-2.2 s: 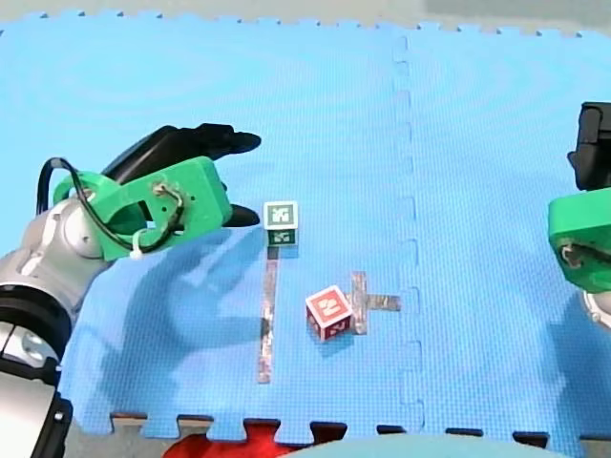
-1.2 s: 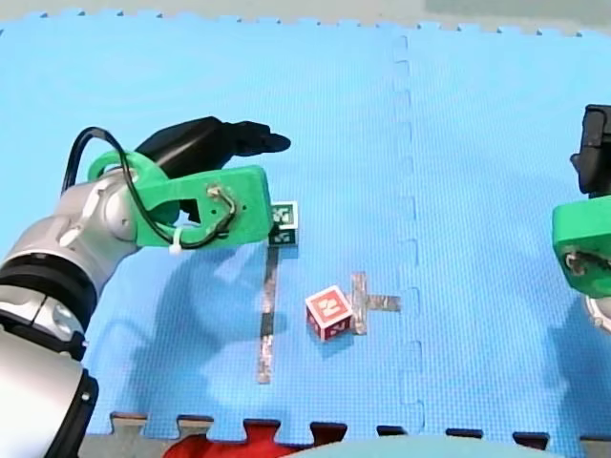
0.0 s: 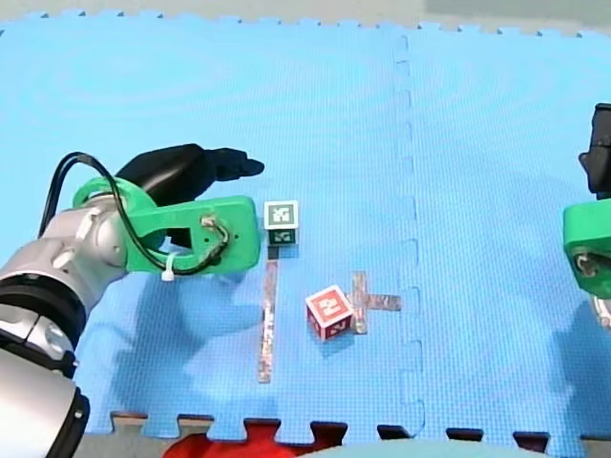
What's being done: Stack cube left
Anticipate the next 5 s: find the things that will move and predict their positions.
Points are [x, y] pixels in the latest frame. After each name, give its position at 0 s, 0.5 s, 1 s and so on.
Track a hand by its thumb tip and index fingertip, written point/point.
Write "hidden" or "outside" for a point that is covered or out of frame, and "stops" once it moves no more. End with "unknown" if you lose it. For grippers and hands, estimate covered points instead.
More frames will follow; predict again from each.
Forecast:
green cube with white markers: [282, 223] [282, 223] [282, 223] [288, 227] [290, 226] [290, 224] [293, 228] [293, 228] [293, 228] [293, 228] [295, 235]
left robot hand: [250, 245]/[263, 168] [264, 254]/[270, 178] [278, 263]/[278, 187] [291, 265]/[288, 194] [294, 266]/[292, 193] [290, 267]/[288, 186] [273, 257]/[276, 176] [270, 257]/[273, 178] [276, 259]/[276, 180] [285, 256]/[285, 176] [282, 261]/[281, 196]
right robot hand: [584, 158]/[601, 180] [588, 162]/[604, 185] [591, 166]/[606, 189] [593, 169]/[607, 193] [595, 172]/[608, 196] [595, 174]/[608, 198] [595, 176]/[608, 200] [594, 177]/[607, 201] stops

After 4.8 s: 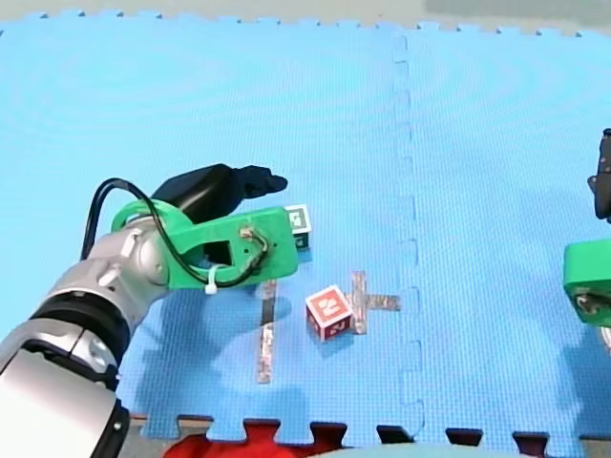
green cube with white markers: [293, 228] [300, 250] [300, 250] [302, 249] [303, 248] [303, 248] hidden hidden hidden hidden hidden
left robot hand: [283, 260]/[285, 183] [280, 263]/[273, 221] [280, 263]/[275, 220] [285, 264]/[289, 192] [297, 259]/[296, 175] [319, 260]/[318, 183] [320, 265]/[325, 200] [310, 271]/[321, 217] [304, 270]/[316, 222] [305, 271]/[309, 222] [301, 271]/[305, 223]

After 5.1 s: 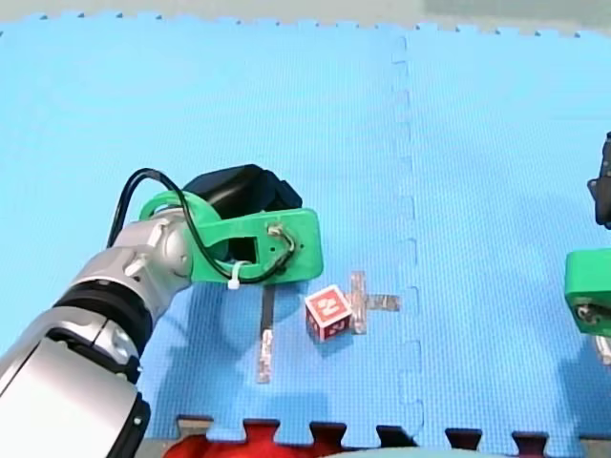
green cube with white markers: hidden hidden [312, 182] [317, 174] [332, 187] [339, 193] [324, 203] [323, 227] [322, 251] [326, 264] [330, 277]
left robot hand: [299, 270]/[305, 223] [294, 264]/[317, 222] [303, 209]/[335, 168] [308, 199]/[341, 156] [322, 206]/[359, 172] [325, 211]/[365, 178] [311, 224]/[351, 188] [309, 249]/[349, 213] [310, 273]/[350, 239] [313, 285]/[354, 253] [317, 296]/[359, 267]
right robot hand: [593, 186]/[607, 212] [590, 187]/[605, 213] [586, 192]/[601, 220] [583, 193]/[599, 221] [584, 191]/[599, 220] [585, 189]/[600, 218] [585, 186]/[600, 215] [586, 181]/[600, 210] stops

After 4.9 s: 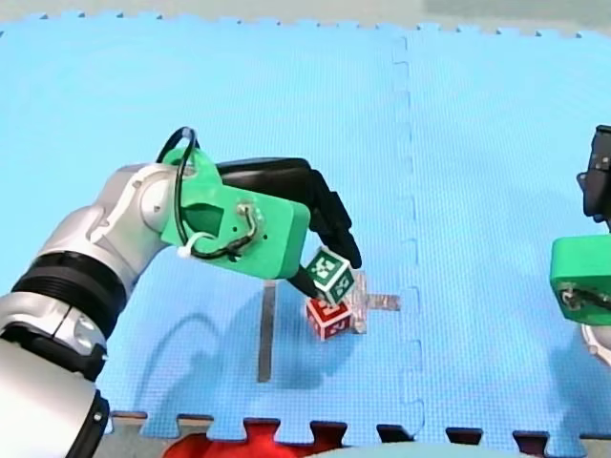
green cube with white markers: [329, 276] [335, 285] [337, 284] [329, 278] [323, 277] [325, 285] [324, 289] stops
left robot hand: [316, 295]/[358, 265] [322, 304]/[364, 277] [324, 303]/[366, 275] [316, 297]/[357, 267] [310, 297]/[350, 267] [313, 304]/[351, 274] [313, 308]/[352, 279] [313, 312]/[352, 282] [315, 312]/[353, 281] [327, 319]/[369, 265] [339, 308]/[380, 241]

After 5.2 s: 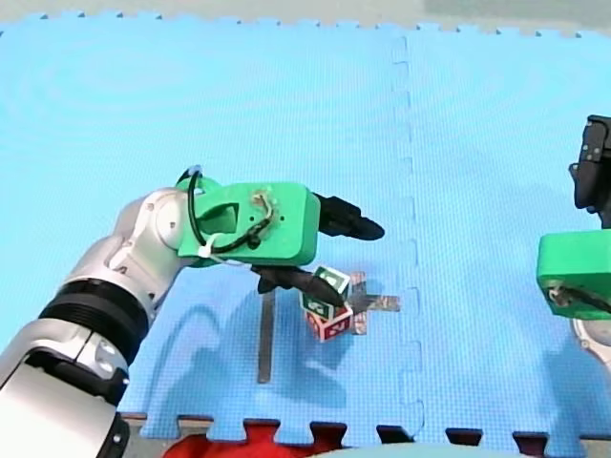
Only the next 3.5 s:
left robot hand: [343, 304]/[383, 233] [302, 255]/[355, 168] [278, 233]/[338, 143] [239, 137]/[284, 81] [173, 136]/[167, 79] [180, 130]/[169, 77] [179, 125]/[167, 71] [177, 120]/[165, 65]
right robot hand: [575, 170]/[591, 200] [575, 177]/[590, 205] [576, 179]/[592, 209] [576, 180]/[592, 210] [607, 194]/[609, 219] [596, 204]/[609, 229] [559, 185]/[573, 203] [522, 165]/[537, 177]

